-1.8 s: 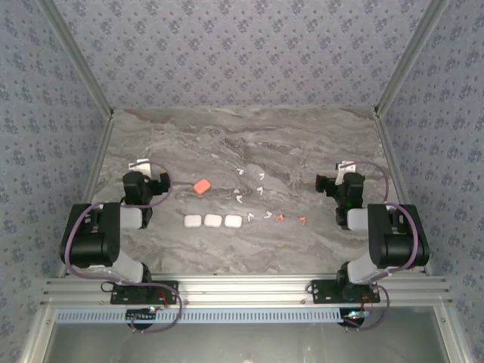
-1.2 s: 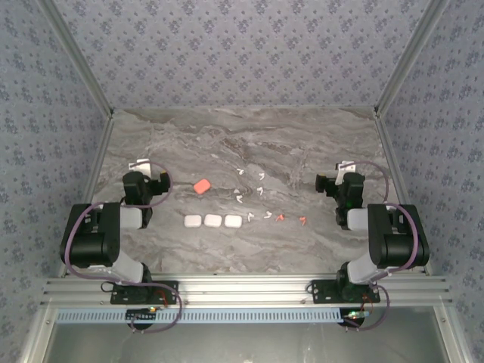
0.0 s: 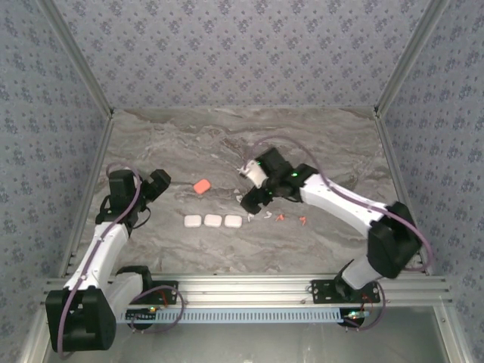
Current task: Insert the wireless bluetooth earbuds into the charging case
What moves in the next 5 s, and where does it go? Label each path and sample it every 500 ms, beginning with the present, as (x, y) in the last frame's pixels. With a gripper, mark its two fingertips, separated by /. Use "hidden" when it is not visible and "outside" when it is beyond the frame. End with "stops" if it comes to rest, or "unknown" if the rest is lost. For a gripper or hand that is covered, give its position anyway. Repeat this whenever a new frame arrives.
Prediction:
white charging case: (234, 222) (234, 222) (234, 222) (237, 214) (246, 181) (249, 174) (249, 173) (247, 169) (243, 164) (242, 164) (245, 171)
robot's left gripper: (148, 193)/(165, 176) (149, 196)/(165, 178) (149, 196)/(165, 179) (158, 190)/(175, 174) (208, 168)/(220, 165) (237, 174)/(246, 176) (246, 177)/(250, 178) (249, 174)/(251, 175) (237, 166)/(239, 168) (238, 167)/(241, 172) (240, 173)/(242, 179)
robot's right gripper: (246, 202)/(263, 183) (239, 231)/(245, 207) (237, 231)/(240, 214) (242, 219)/(244, 209) (252, 182)/(257, 171) (252, 182)/(257, 170) (252, 182)/(257, 170) (252, 188)/(266, 162) (266, 185)/(282, 163) (255, 189)/(267, 164) (250, 181)/(260, 155)

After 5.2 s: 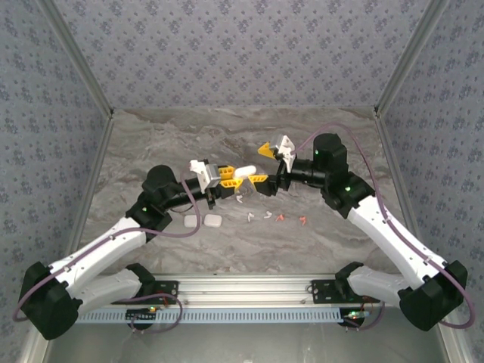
white charging case: (245, 172) (244, 170) (243, 172) (240, 175) (236, 178) (235, 179) (235, 179) (236, 179) (240, 177) (245, 176) (247, 176)
white earbud: hidden hidden hidden (262, 176) (262, 176) (262, 176) (262, 176) hidden hidden (270, 157) (262, 163)
robot's left gripper: (240, 174)/(242, 180) (239, 173)/(241, 178) (240, 176)/(242, 181) (234, 183)/(236, 188) (231, 185)/(234, 190) (231, 185)/(233, 189) (231, 186)/(233, 190) (231, 186)/(233, 190) (235, 184)/(237, 189) (241, 181)/(244, 184) (244, 182)/(246, 186)
robot's right gripper: (249, 177)/(259, 153) (250, 173)/(259, 150) (253, 166)/(263, 143) (271, 155)/(285, 144) (265, 164)/(277, 162) (259, 173)/(267, 171) (260, 174)/(266, 173) (260, 175)/(264, 173) (269, 160)/(274, 158) (271, 159)/(276, 155) (259, 165)/(263, 160)

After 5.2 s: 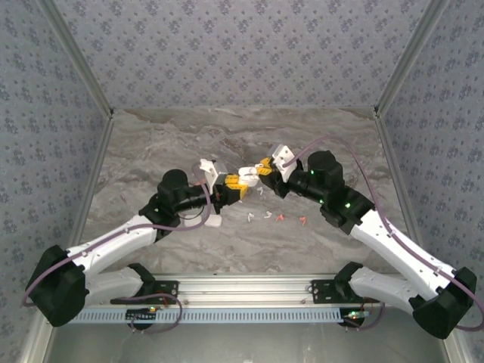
white charging case: (248, 176) (249, 176) (249, 176) (247, 175) (241, 175) (237, 178) stops
white earbud: (259, 166) (256, 170) (254, 174) (251, 175) (246, 176) (243, 178) stops
robot's left gripper: (245, 182)/(247, 186) (245, 182)/(247, 185) (245, 181)/(247, 185) (245, 181)/(247, 185) (237, 181)/(239, 185) (233, 183)/(235, 187) stops
robot's right gripper: (257, 169)/(261, 163) (256, 173)/(260, 168) (254, 177)/(258, 171) (256, 170)/(266, 155) (263, 152)/(277, 146) (251, 167)/(263, 165) (236, 170)/(251, 167) (238, 173)/(251, 168) (243, 174)/(254, 170) (246, 175)/(257, 171) (241, 166)/(252, 164)

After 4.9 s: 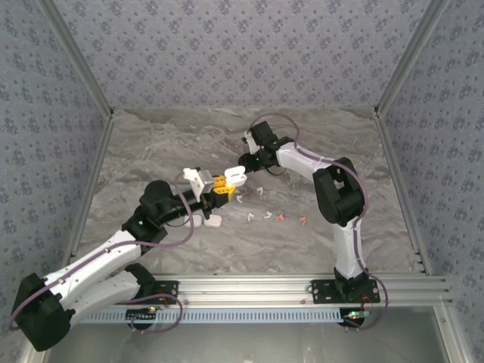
white charging case: (235, 177) (234, 177) (234, 178) (236, 178) (239, 179) (247, 176) stops
white earbud: (241, 178) (240, 178) (240, 178) (242, 179) (245, 180) (252, 177) hidden hidden hidden (249, 177) hidden
white earbud: hidden hidden hidden hidden (272, 154) (256, 164) (245, 171) (241, 174) (242, 178) (240, 177) hidden
robot's left gripper: (232, 182)/(234, 187) (231, 183)/(233, 188) (231, 184)/(233, 188) (231, 184)/(233, 188) (235, 184)/(238, 188) (243, 181)/(245, 185) stops
robot's right gripper: (243, 167)/(254, 164) (238, 168)/(246, 166) (240, 171)/(245, 169) (247, 168)/(251, 166) (273, 149)/(278, 147) (257, 162)/(261, 157) (243, 172)/(246, 166) (241, 173)/(245, 168) (238, 181)/(245, 170) (247, 168)/(263, 150) (239, 181)/(248, 165)

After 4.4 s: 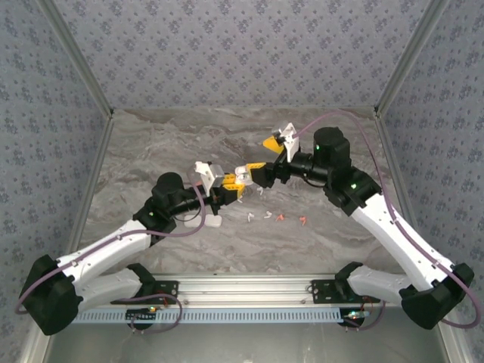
robot's left gripper: (242, 181)/(244, 185) (242, 182)/(244, 186) (243, 183)/(245, 187) (243, 183)/(245, 187) (246, 180)/(248, 183) (244, 170)/(248, 171) (246, 177)/(249, 177) (238, 178)/(246, 178) (220, 160)/(230, 161) (170, 167)/(196, 166) (155, 173)/(181, 170)
robot's right gripper: (247, 166)/(263, 145) (240, 180)/(250, 164) (242, 188)/(250, 170) (245, 191)/(254, 172) (271, 171)/(292, 159) (279, 171)/(301, 164) (281, 172)/(304, 166) (282, 174)/(306, 168) (270, 185)/(292, 175) (234, 229)/(242, 203) (216, 233)/(221, 208)

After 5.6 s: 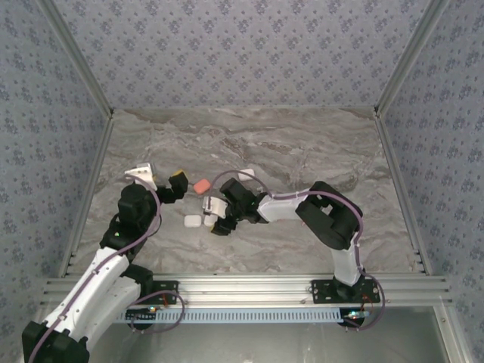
white charging case: (213, 221) (227, 195) (237, 179) (239, 175) (241, 173) (245, 171) (248, 170) (250, 170) (252, 171) (246, 173) (239, 176)
robot's left gripper: (155, 175)/(180, 171) (170, 173)/(192, 172) (212, 165)/(223, 171) (232, 171)/(238, 177) (238, 174)/(241, 177) (238, 171)/(240, 172) (246, 170)/(248, 173) (247, 169)/(249, 172) (251, 175)/(253, 179) (245, 175)/(247, 180) (234, 181)/(237, 186)
robot's right gripper: (213, 228)/(216, 212) (222, 210)/(226, 199) (240, 186)/(245, 174) (240, 183)/(244, 170) (238, 179)/(243, 165) (242, 182)/(254, 154) (257, 172)/(273, 147) (258, 165)/(276, 144) (260, 156)/(279, 137) (271, 150)/(292, 134) (267, 169)/(281, 165)

